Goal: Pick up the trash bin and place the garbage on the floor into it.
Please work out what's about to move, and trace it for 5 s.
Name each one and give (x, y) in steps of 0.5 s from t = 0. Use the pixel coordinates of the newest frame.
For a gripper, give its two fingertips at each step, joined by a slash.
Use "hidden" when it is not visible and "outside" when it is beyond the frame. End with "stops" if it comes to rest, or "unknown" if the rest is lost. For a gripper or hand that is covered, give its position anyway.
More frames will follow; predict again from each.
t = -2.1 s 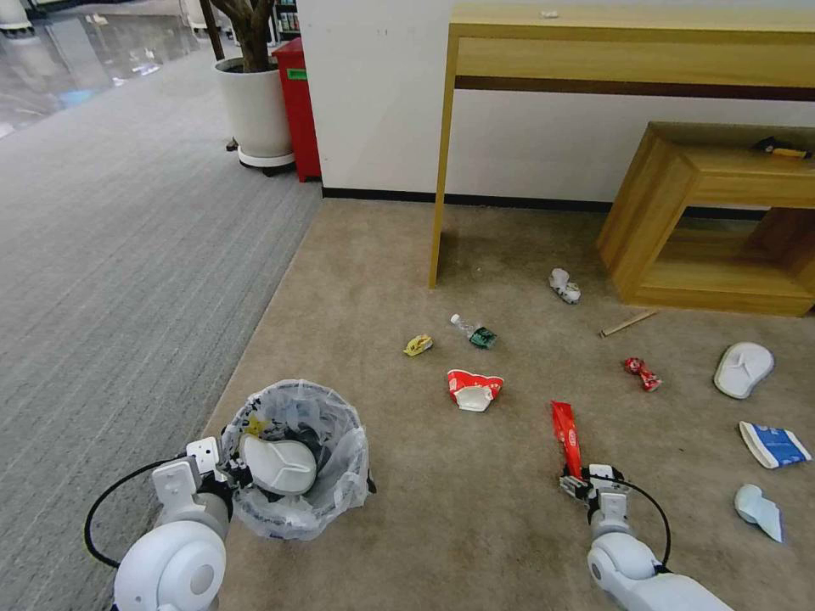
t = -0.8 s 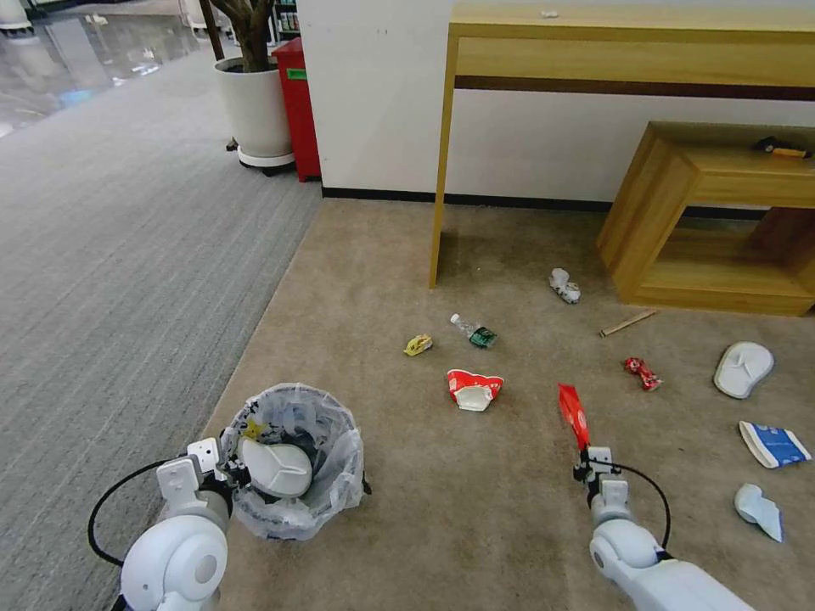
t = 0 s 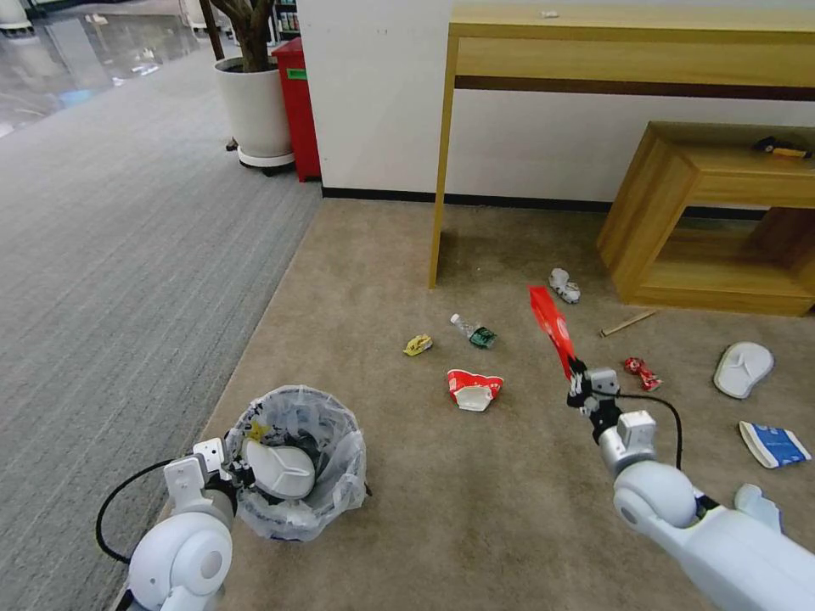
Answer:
trash bin with plastic liner: (297, 463) (301, 461) (305, 457) (310, 453) (313, 449) (317, 446) (314, 440) (315, 441) (316, 442) stops
long red wrapper: (553, 331) (506, 308) (435, 284) (343, 306) (315, 336) (288, 355) (283, 386) (319, 432) (320, 433) stops
robot's left gripper: (240, 460)/(240, 459) (245, 459)/(246, 459) (250, 456)/(250, 456) (254, 452)/(255, 451) (259, 443)/(259, 443) (262, 440)/(262, 440) (258, 438)/(258, 438) (260, 438)/(260, 438) (257, 443)/(257, 443) (260, 442)/(260, 442) (270, 442)/(271, 442)
robot's right gripper: (568, 354)/(567, 354) (525, 334)/(524, 334) (449, 311)/(449, 311) (367, 334)/(367, 334) (330, 386)/(330, 386) (322, 382)/(322, 382) (314, 399)/(312, 401) (334, 375)/(312, 402) (426, 298)/(385, 319) (538, 325)/(494, 335) (566, 377)/(524, 389)

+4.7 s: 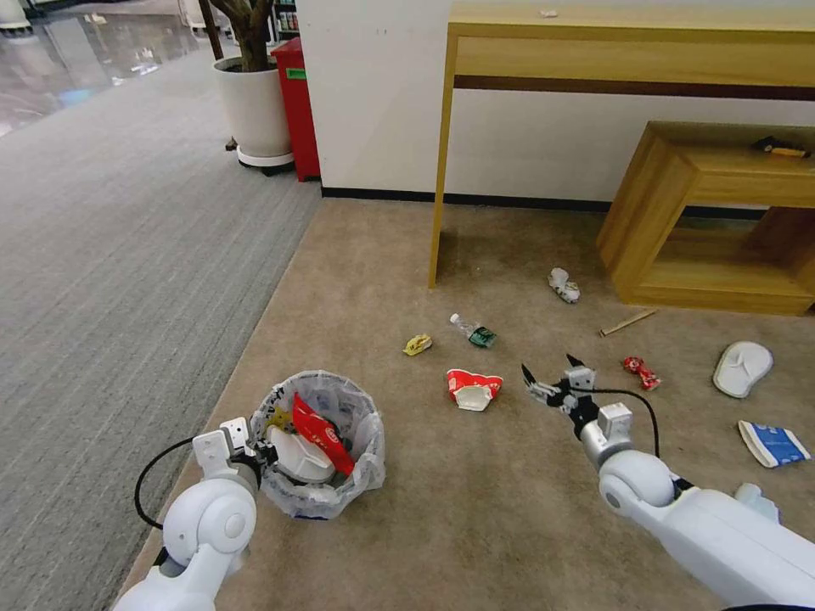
crushed red paper cup: (474, 390) (474, 390) (474, 390) (474, 390) (474, 390) (474, 390) (474, 390) (473, 388) (473, 386) (469, 361) (450, 302)
robot's right gripper: (564, 350)/(519, 360) (557, 377)/(517, 392) (530, 383)/(496, 406) (535, 384)/(508, 411) (510, 360)/(486, 390) (482, 361)/(464, 389) (484, 374)/(467, 397) (482, 390)/(471, 404) (479, 401)/(478, 402) (496, 380)/(495, 380) (482, 317)/(482, 317)

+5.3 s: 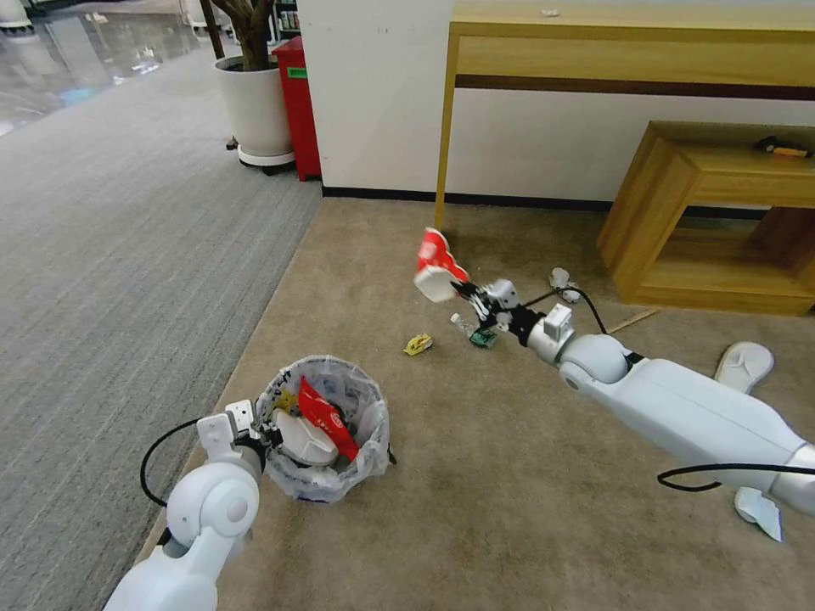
trash bin with plastic liner: (323, 429) (325, 418) (326, 407) (327, 398) (328, 394) (332, 398) (335, 405) (327, 412) (321, 418) stops
long red wrapper: (326, 417) (327, 407) (328, 396) (329, 389) (331, 385) (336, 389) (337, 396) (329, 405) (321, 411) stops
crushed red paper cup: (438, 266) (389, 279) (339, 293) (321, 320) (333, 354) (344, 381) (349, 412) (335, 421) (326, 427) stops
light blue face mask: (759, 512) (759, 512) (759, 512) hidden (759, 512) (759, 512) (759, 512) hidden hidden (753, 512) (738, 514)
flattened blue paper cup: hidden hidden (773, 444) (773, 444) (773, 444) (773, 444) (773, 444) (773, 444) (773, 444) (768, 445) (756, 446)
robot's left gripper: (270, 422)/(270, 422) (271, 412)/(271, 412) (275, 403)/(275, 403) (276, 391)/(277, 391) (277, 387)/(277, 387) (283, 391)/(283, 391) (285, 400)/(285, 400) (274, 412)/(275, 412) (270, 412)/(271, 412) (266, 410)/(266, 410) (264, 414)/(264, 414)
robot's right gripper: (447, 279)/(447, 279) (393, 276)/(393, 276) (349, 302)/(349, 302) (340, 341)/(340, 341) (352, 376)/(352, 376) (364, 394)/(364, 394) (370, 373)/(351, 390) (444, 288)/(399, 304) (577, 293)/(526, 298) (653, 365)/(597, 362) (660, 402)/(603, 399)

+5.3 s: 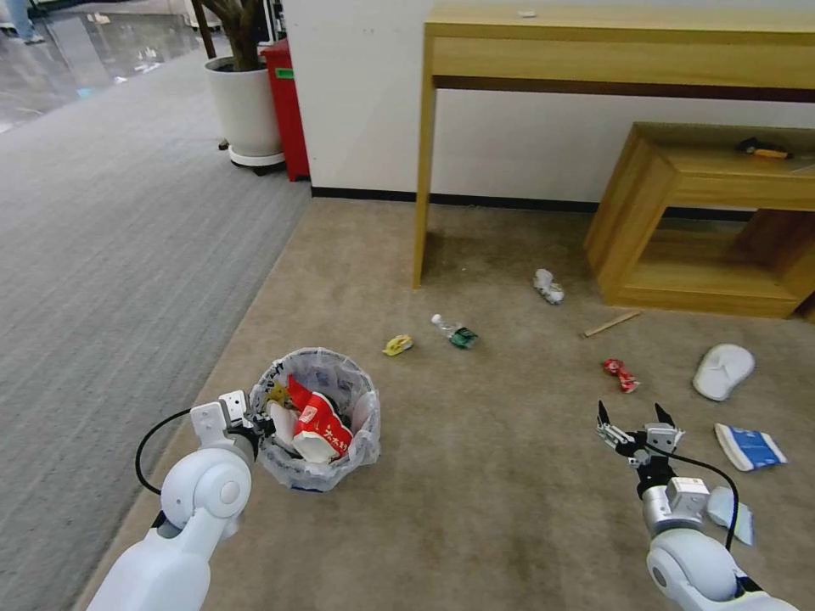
crushed red paper cup: (321, 429) (324, 431) (325, 432) (325, 434) (326, 438) (327, 441) (329, 442) (329, 443) (329, 444) (326, 440) (324, 437)
light blue face mask: (730, 514) (651, 512) (623, 512) (625, 512) (625, 512) (625, 512) (626, 510) (629, 505) (633, 498) (599, 435) (566, 373)
flattened blue paper cup: (749, 447) (677, 444) (653, 445) (656, 446) (656, 446) (656, 446) (656, 446) (656, 446) (656, 446) hidden hidden
robot's left gripper: (263, 414)/(263, 414) (266, 416)/(266, 416) (268, 417)/(268, 417) (267, 416)/(267, 416) (268, 424)/(268, 424) (267, 428)/(267, 428) (268, 428)/(269, 428) (268, 429)/(268, 429) (267, 430)/(268, 430) (263, 434)/(263, 434) (257, 430)/(257, 430)
robot's right gripper: (657, 406)/(601, 403) (656, 409)/(600, 406) (628, 454)/(575, 456) (649, 520)/(594, 524) (677, 531)/(621, 536) (663, 524)/(612, 530) (663, 507)/(613, 513) (653, 497)/(618, 501) (641, 494)/(631, 496) (628, 459)/(628, 459) (592, 360)/(592, 360)

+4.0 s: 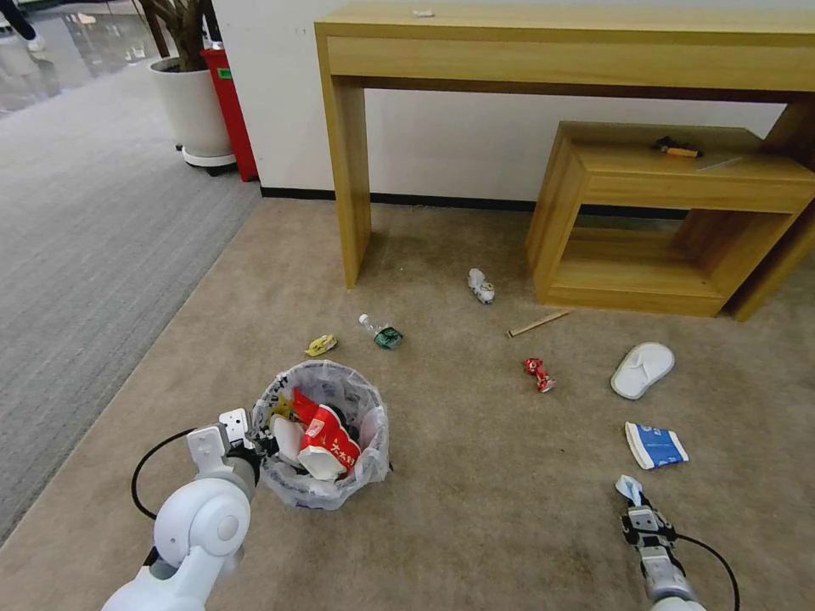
trash bin with plastic liner: (321, 434) (320, 431) (318, 427) (317, 424) (315, 410) (312, 402) (311, 398) (310, 401) (311, 405) (312, 406) (316, 396)
long red wrapper: (323, 428) (321, 424) (319, 420) (317, 416) (315, 403) (312, 395) (311, 392) (311, 394) (312, 398) (312, 399) (316, 390)
crushed red paper cup: (329, 444) (326, 440) (324, 437) (322, 433) (322, 419) (319, 411) (319, 408) (319, 411) (319, 415) (320, 416) (326, 406)
light blue face mask: (633, 498) (599, 435) (566, 373) (532, 311) (425, 302) (347, 324) (329, 357) (329, 368) (334, 386) (334, 408) (339, 397)
robot's left gripper: (267, 430)/(268, 430) (263, 434)/(263, 434) (257, 430)/(257, 430) (264, 416)/(264, 416) (262, 406)/(262, 406) (259, 397)/(259, 397) (258, 394)/(258, 393) (258, 397)/(258, 397) (260, 398)/(260, 397) (262, 403)/(262, 403) (261, 393)/(262, 393)
robot's right gripper: (641, 494)/(631, 496) (628, 459)/(628, 459) (592, 360)/(592, 360) (530, 308)/(529, 308) (411, 295)/(411, 295) (342, 325)/(342, 325) (327, 361)/(327, 361) (331, 373)/(331, 373) (345, 367)/(322, 377) (364, 316)/(315, 330) (520, 271)/(471, 268)

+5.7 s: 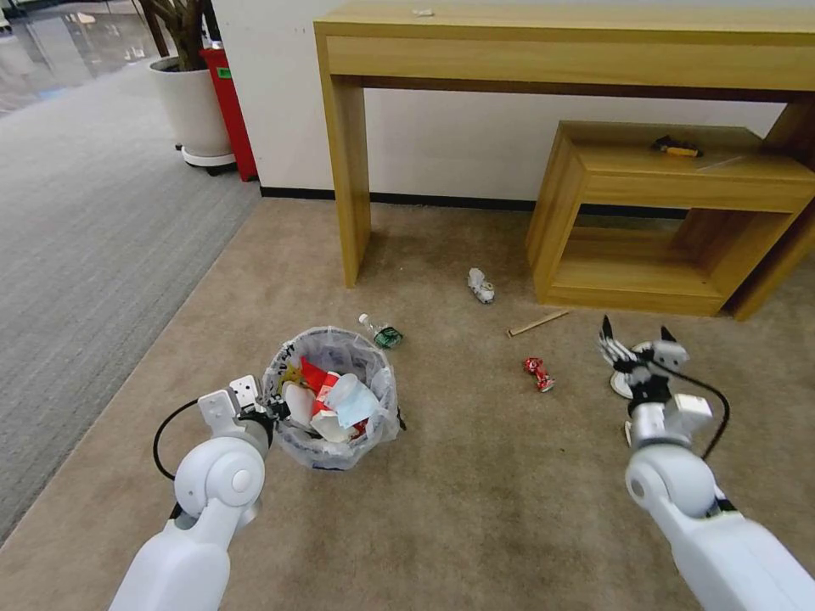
trash bin with plastic liner: (331, 398) (330, 403) (329, 407) (332, 408) (329, 409) (333, 410) (334, 412) (334, 413) (336, 413) (334, 415) (330, 416)
long red wrapper: (330, 393) (329, 398) (329, 402) (332, 402) (329, 404) (333, 405) (334, 407) (334, 408) (336, 408) (334, 410) (330, 410)
crushed red paper cup: (340, 409) (339, 414) (339, 417) (341, 418) (338, 419) (341, 420) (342, 422) (342, 423) (343, 423) (340, 424) (337, 425)
light blue face mask: (353, 400) (351, 405) (351, 409) (353, 409) (351, 410) (354, 411) (356, 413) (357, 414) (359, 416) (355, 419) (352, 419)
flattened blue paper cup: (656, 446) (656, 446) (656, 446) (653, 445) (635, 445) (618, 450) (616, 469) (614, 488) (611, 495) stops
robot's left gripper: (279, 398)/(279, 397) (279, 403)/(279, 403) (279, 406)/(279, 406) (278, 408)/(278, 408) (277, 408)/(277, 408) (281, 410)/(281, 410) (283, 411)/(283, 411) (283, 415)/(284, 415) (284, 412)/(284, 412) (284, 414)/(284, 414) (278, 414)/(278, 414)
robot's right gripper: (666, 333)/(608, 322) (678, 384)/(618, 371) (694, 440)/(630, 424) (681, 442)/(619, 427) (678, 442)/(616, 428) (686, 447)/(624, 432) (681, 449)/(620, 435) (670, 448)/(610, 436) (669, 501)/(609, 492) (639, 520)/(586, 518) (631, 510)/(581, 511)

